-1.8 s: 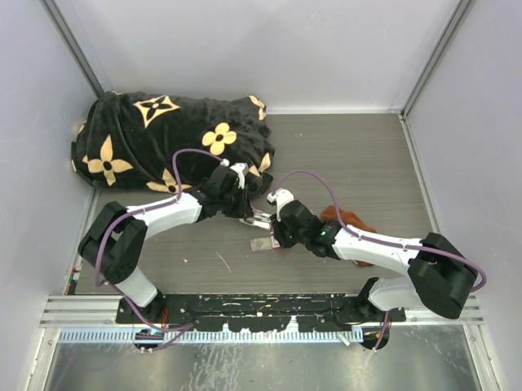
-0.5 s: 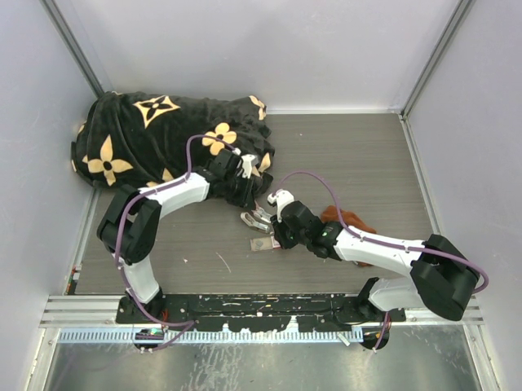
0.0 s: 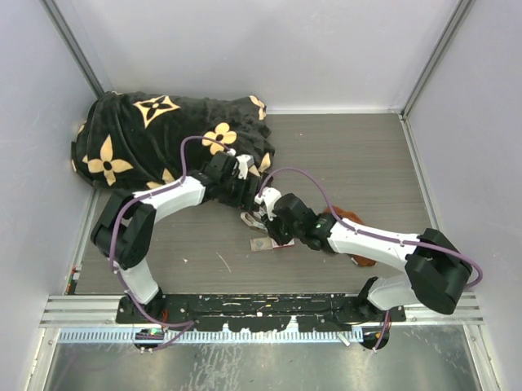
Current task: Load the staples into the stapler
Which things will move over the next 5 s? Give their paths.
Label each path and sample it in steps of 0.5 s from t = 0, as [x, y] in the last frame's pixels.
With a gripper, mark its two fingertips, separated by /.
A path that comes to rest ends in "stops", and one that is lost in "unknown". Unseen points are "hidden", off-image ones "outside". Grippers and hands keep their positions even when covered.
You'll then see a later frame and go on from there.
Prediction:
robot's left gripper: [239, 203]/[258, 208] [201, 181]/[222, 176] [193, 181]/[215, 179] [177, 185]/[203, 187] [174, 186]/[201, 187] [174, 187]/[201, 188] [174, 187]/[201, 188] [177, 188]/[203, 189] [188, 194]/[211, 194] stops
robot's right gripper: [270, 235]/[274, 231] [266, 227]/[271, 223] [260, 239]/[266, 235] [261, 245]/[265, 242] [261, 239]/[266, 236] [261, 237]/[264, 235] [262, 237]/[264, 236] [262, 232]/[262, 232] [261, 237]/[264, 236] [256, 241]/[265, 237] [255, 239]/[264, 235]

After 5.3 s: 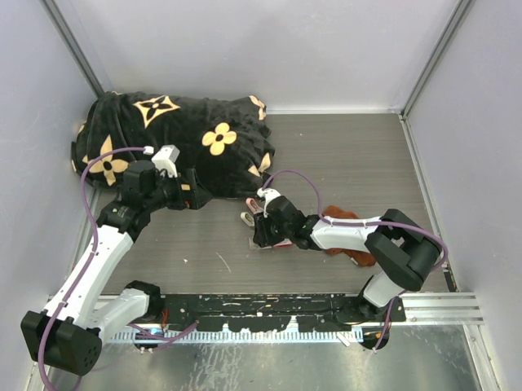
robot's left gripper: [188, 194]/[211, 195] [187, 194]/[211, 194] [187, 194]/[211, 194] [187, 194]/[211, 194] [187, 194]/[211, 194] [187, 194]/[210, 194] [186, 194]/[210, 194] [205, 207]/[225, 208] [239, 236]/[253, 234] [242, 243]/[253, 240] [242, 248]/[252, 245]
robot's right gripper: [254, 240]/[263, 236] [252, 242]/[260, 238] [248, 245]/[257, 241] [247, 250]/[254, 245] [247, 254]/[254, 249] [246, 258]/[253, 252] [247, 250]/[256, 243] [261, 237]/[272, 234] [270, 232]/[281, 229] [274, 234]/[285, 231] [274, 234]/[285, 231]

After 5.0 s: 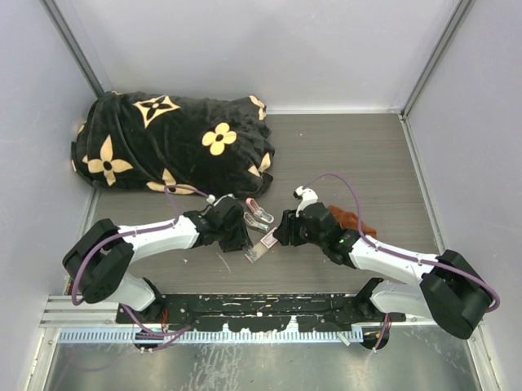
silver staple strip: [253, 253] [253, 253] [253, 253] [253, 253] [253, 253] [253, 253] [253, 253] [253, 253] [252, 252] [256, 248] [264, 234]
robot's left gripper: [242, 248]/[252, 245] [247, 247]/[253, 245] [248, 248]/[252, 247] [249, 248]/[251, 247] [250, 248]/[251, 247] [249, 249]/[253, 249] [249, 251]/[252, 250] [250, 251]/[252, 251] [251, 251]/[252, 251] [255, 244]/[256, 244] [262, 228]/[263, 228]

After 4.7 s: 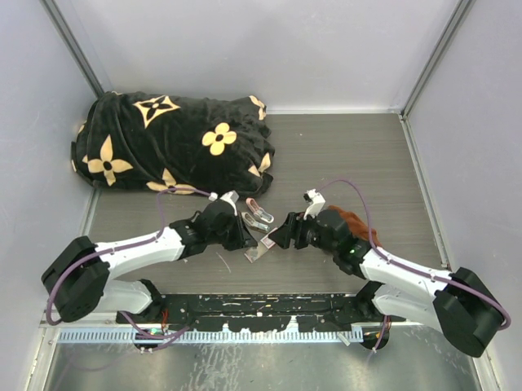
silver staple strip: [257, 246] [267, 228] [269, 228] [269, 228] [268, 228] [266, 228] [265, 228] hidden hidden hidden hidden
robot's left gripper: [256, 243]/[257, 243] [266, 224]/[266, 224] [269, 222]/[269, 222] [270, 222]/[270, 222] [270, 222]/[270, 223] [264, 223]/[269, 225] [218, 197]/[235, 195] [172, 197]/[199, 196] [164, 197]/[192, 197] stops
robot's right gripper: [270, 235]/[284, 232] [266, 232]/[271, 228] [269, 230]/[269, 225] [270, 227]/[269, 224] [269, 227]/[269, 225] [268, 227]/[268, 226] [267, 219]/[269, 217] [265, 228]/[267, 225] stops

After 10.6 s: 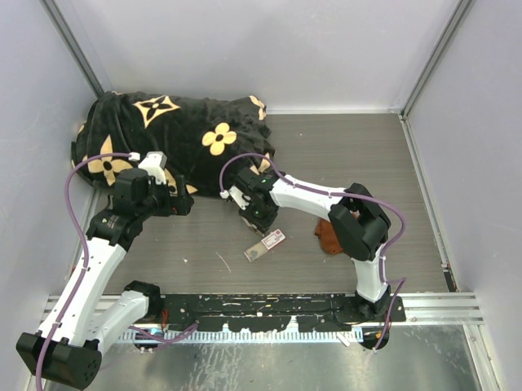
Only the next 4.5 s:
robot's right gripper: [264, 232]/[266, 228] [263, 232]/[266, 229] [263, 233]/[265, 229] [262, 233]/[265, 229] [262, 233]/[265, 229] [258, 232]/[263, 225] [258, 223]/[264, 216] [262, 230]/[267, 228] [260, 226]/[263, 224] [261, 227]/[263, 226]

